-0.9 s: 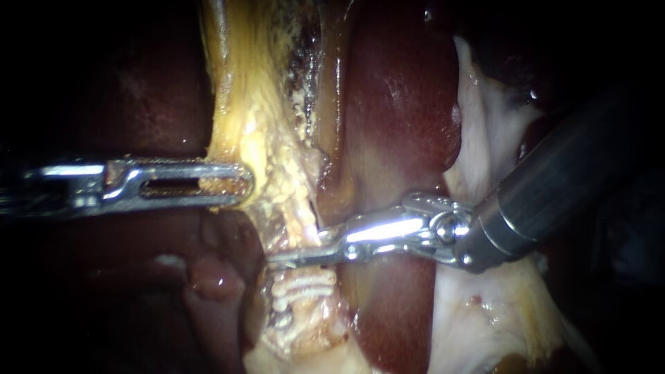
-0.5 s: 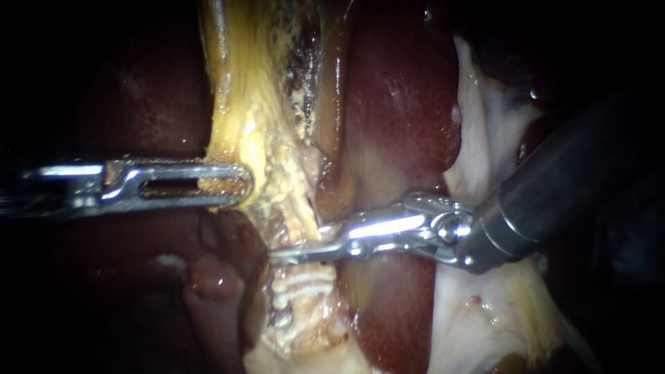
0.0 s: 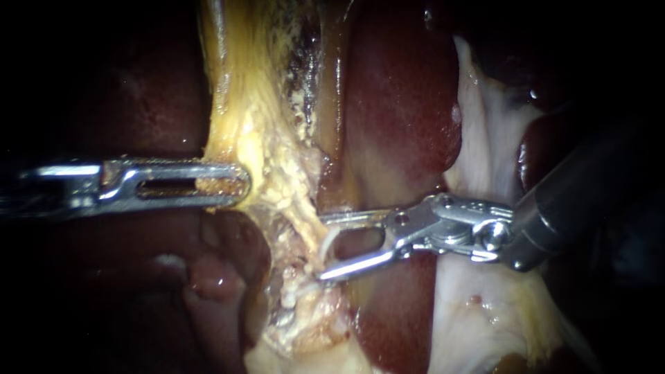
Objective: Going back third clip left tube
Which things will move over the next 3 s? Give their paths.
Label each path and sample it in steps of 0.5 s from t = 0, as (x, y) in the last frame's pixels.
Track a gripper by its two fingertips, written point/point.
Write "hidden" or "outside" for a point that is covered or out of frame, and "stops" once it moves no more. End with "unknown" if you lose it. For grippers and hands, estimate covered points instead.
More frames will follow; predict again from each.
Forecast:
white surgical clip: (328, 245) (370, 226) (306, 241) (302, 243) (304, 243) (311, 243) (319, 242)
yellow gallbladder tissue with ducts: (272, 164) (276, 163) (269, 166) (267, 166) (270, 166) (285, 166) (301, 166)
left gripper: (249, 182)/(246, 190) (251, 183)/(248, 191) (248, 182)/(245, 190) (248, 182)/(245, 190) (253, 182)/(250, 191) (278, 183)/(274, 191) (303, 178)/(299, 187)
right gripper: (311, 219)/(317, 277) (352, 199)/(365, 267) (357, 207)/(368, 270) (346, 215)/(359, 282) (385, 173)/(396, 249) stops

